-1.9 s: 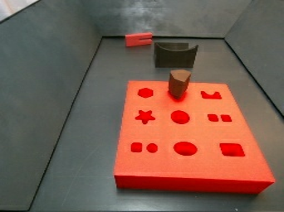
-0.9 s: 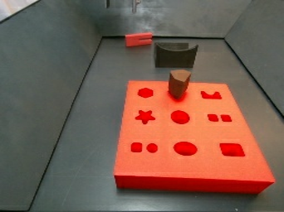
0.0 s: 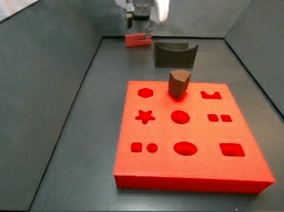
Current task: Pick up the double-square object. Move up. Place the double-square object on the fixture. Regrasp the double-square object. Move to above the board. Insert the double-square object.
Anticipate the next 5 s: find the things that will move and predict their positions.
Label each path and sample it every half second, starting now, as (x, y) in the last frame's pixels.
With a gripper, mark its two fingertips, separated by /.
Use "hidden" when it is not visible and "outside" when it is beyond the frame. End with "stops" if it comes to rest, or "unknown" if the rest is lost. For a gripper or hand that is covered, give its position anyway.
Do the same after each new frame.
red double-square object: (139, 39) (139, 39) (139, 41) (140, 41) (140, 33) (140, 24) (141, 10) (138, 0) (141, 0) (157, 1) (171, 1)
gripper: (148, 39)/(132, 31) (146, 49)/(134, 40) (143, 47)/(137, 43) (143, 47)/(137, 43) (143, 43)/(138, 39) (144, 31)/(138, 27) (145, 17)/(138, 14) outside outside (170, 2)/(157, 1) (178, 2)/(164, 2)

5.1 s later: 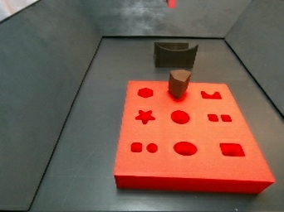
red double-square object: (172, 1) (178, 2) (179, 6) (179, 15) (178, 25) (177, 40) (175, 44) stops
gripper: (179, 2)/(165, 2) (187, 6)/(173, 6) (188, 5)/(174, 6) (188, 6)/(174, 7) (185, 27)/(172, 27) (183, 48)/(171, 48) (188, 51)/(166, 50) (194, 37)/(167, 36) (198, 16)/(169, 16) (205, 2)/outside (204, 3)/outside

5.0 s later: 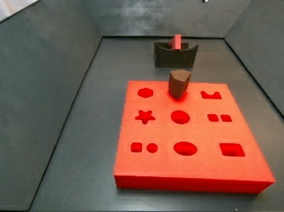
red double-square object: (175, 44) (175, 44) (175, 44) (175, 44) (175, 44) (175, 44) (175, 44) (177, 38) (179, 32) (185, 16) (189, 4)
gripper: (204, 3)/outside (202, 2)/outside outside outside outside (193, 11)/(164, 10) (189, 31)/(162, 31) (187, 46)/(162, 47) (183, 41)/(171, 42) (191, 19)/(178, 20) outside

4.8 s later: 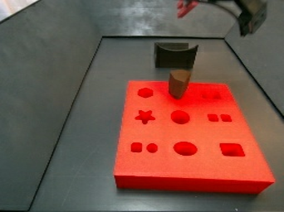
red double-square object: (189, 4) hidden hidden hidden hidden hidden (139, 1) (165, 11) (198, 33) (217, 40) (221, 51)
gripper: (196, 4)/(183, 4) outside outside outside outside outside outside outside (217, 25)/(187, 26) (234, 27)/(203, 28) (250, 46)/(216, 44)

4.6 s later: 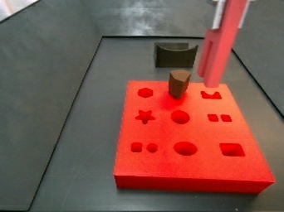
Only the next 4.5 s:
red double-square object: (220, 41) (222, 53) (224, 66) (226, 79) (229, 94) (227, 100) (229, 98) (237, 94) (232, 99) (227, 103)
gripper: (240, 29)/(208, 29) (249, 56)/(217, 54) (241, 74)/(211, 68) (242, 82)/(217, 72) (241, 100)/(222, 87) (235, 106)/(224, 92) (234, 104)/(228, 90) (242, 99)/(235, 87) (227, 100)/(222, 87) (228, 110)/(223, 97)

